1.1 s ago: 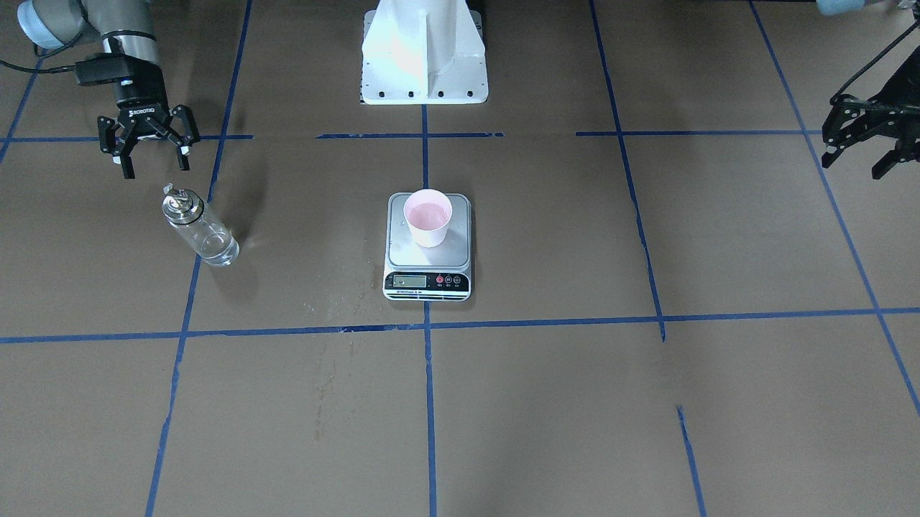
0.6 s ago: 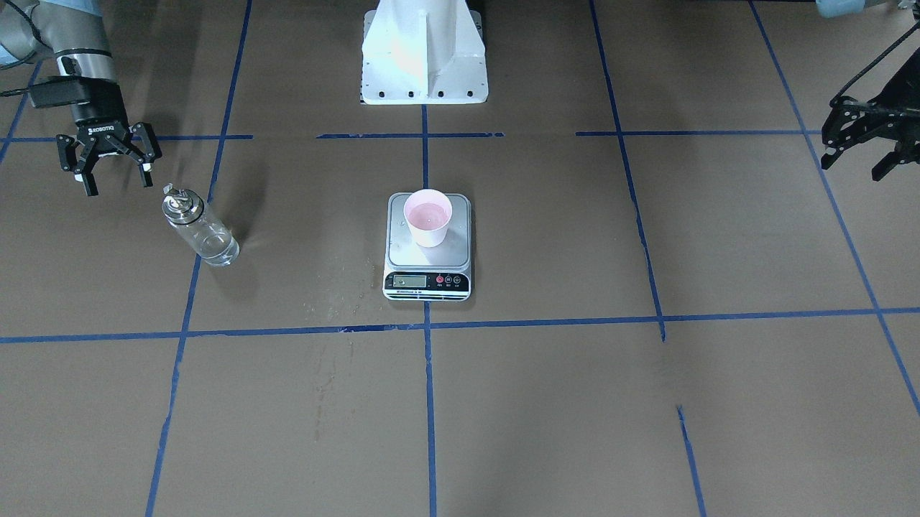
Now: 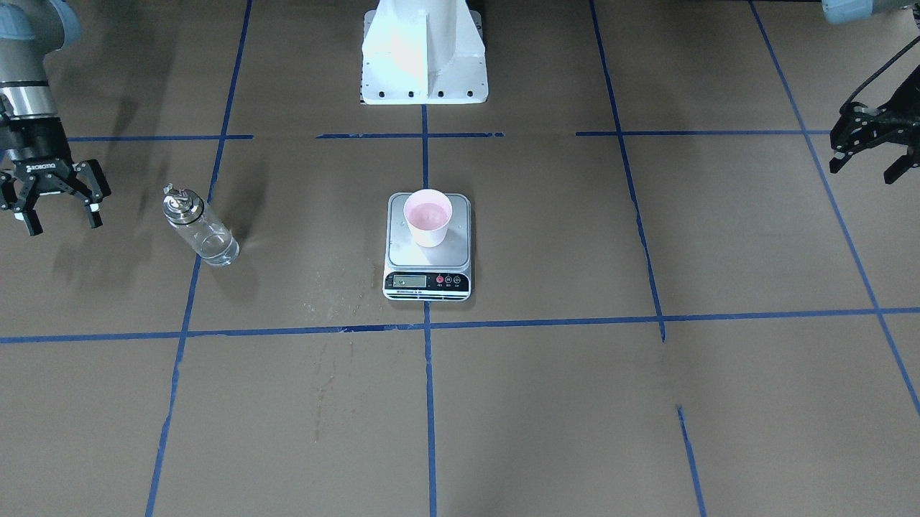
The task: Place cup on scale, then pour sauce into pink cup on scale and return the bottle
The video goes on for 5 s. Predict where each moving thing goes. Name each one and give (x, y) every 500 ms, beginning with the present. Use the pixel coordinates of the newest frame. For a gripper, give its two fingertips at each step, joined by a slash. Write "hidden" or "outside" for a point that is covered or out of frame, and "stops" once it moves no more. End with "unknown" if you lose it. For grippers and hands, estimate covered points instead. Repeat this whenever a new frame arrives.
robot's left gripper: (882, 180)/(833, 170) outside/(913, 189) outside outside outside outside outside outside outside outside outside
robot's right gripper: (99, 226)/(43, 232) (14, 287)/outside outside outside outside outside outside outside outside stops

